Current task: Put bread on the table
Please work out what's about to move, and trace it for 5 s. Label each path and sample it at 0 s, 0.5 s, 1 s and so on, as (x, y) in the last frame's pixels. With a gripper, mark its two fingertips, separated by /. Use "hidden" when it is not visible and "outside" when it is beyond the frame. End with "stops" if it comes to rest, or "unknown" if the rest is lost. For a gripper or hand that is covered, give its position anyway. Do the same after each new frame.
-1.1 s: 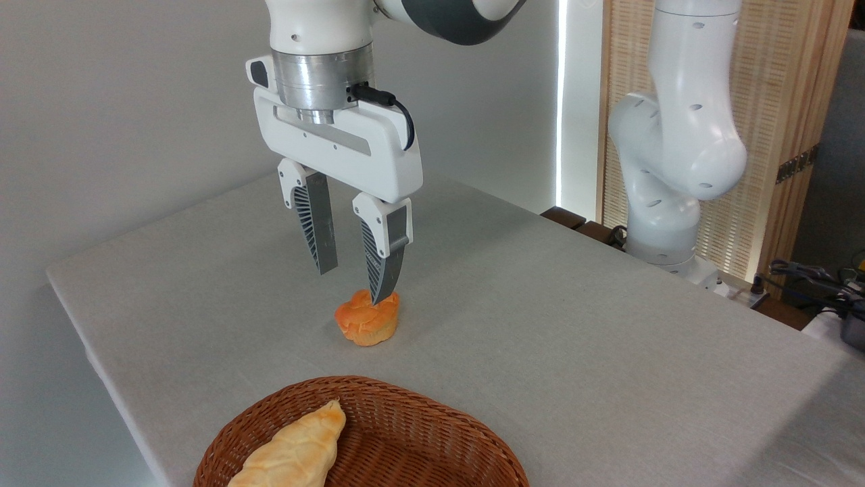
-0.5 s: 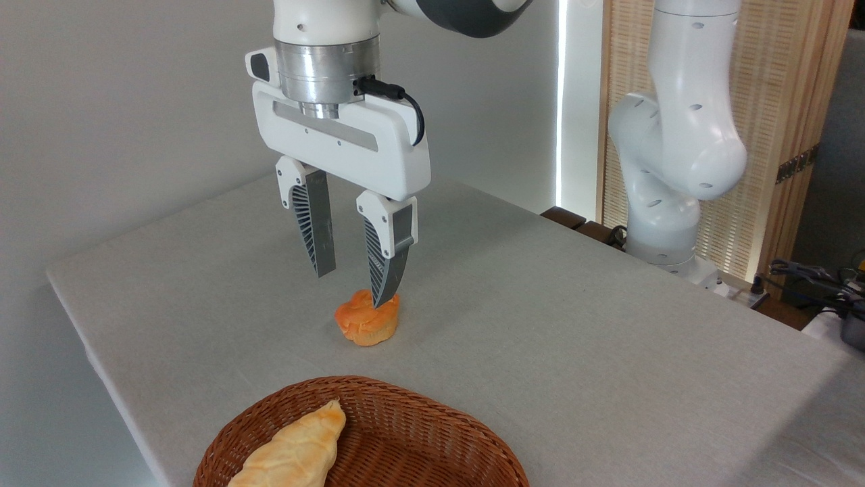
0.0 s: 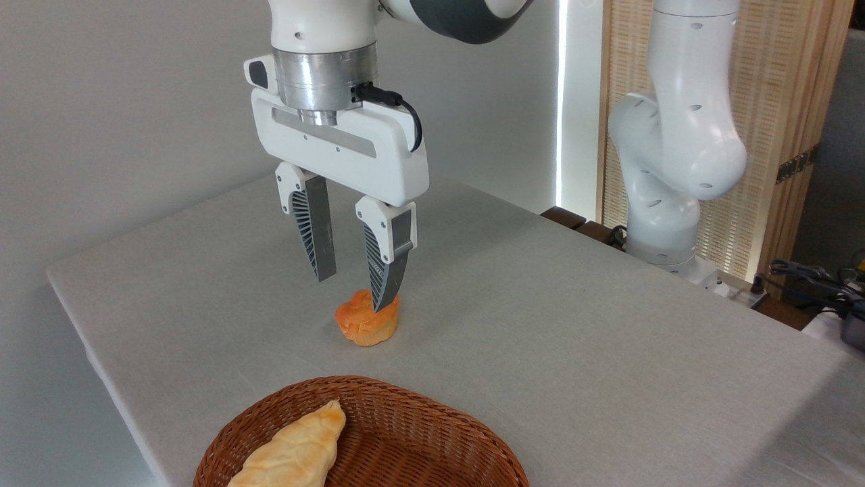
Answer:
long braided bread: (288, 461) (288, 461) (288, 461) (288, 461) (288, 461) (288, 461) (287, 462) (286, 463) (284, 463) (282, 464) (270, 459)
robot gripper: (324, 280)/(380, 311) (299, 290)/(355, 323) (276, 341)/(336, 375) (284, 409)/(347, 441) (269, 438)/(333, 471) (264, 452)/(329, 485) (261, 456)/(326, 486) (260, 458)/(322, 486) (263, 459)/(317, 486) (264, 460)/(315, 486) (260, 449)/(303, 471)

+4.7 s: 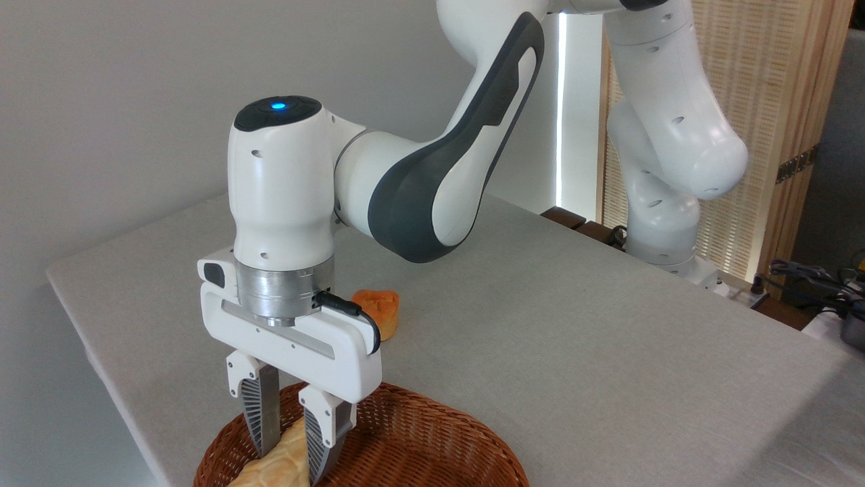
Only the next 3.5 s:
long braided bread: (281, 464) (263, 456) (259, 426) (290, 364) (364, 324) (408, 333) (427, 347) (430, 344)
robot gripper: (265, 460)/(315, 486) (256, 441)/(295, 462) (263, 404)/(292, 421) (300, 342)/(326, 359) (366, 303)/(389, 322) (401, 307)/(429, 328) (383, 295)/(426, 328) (337, 264)/(380, 298)

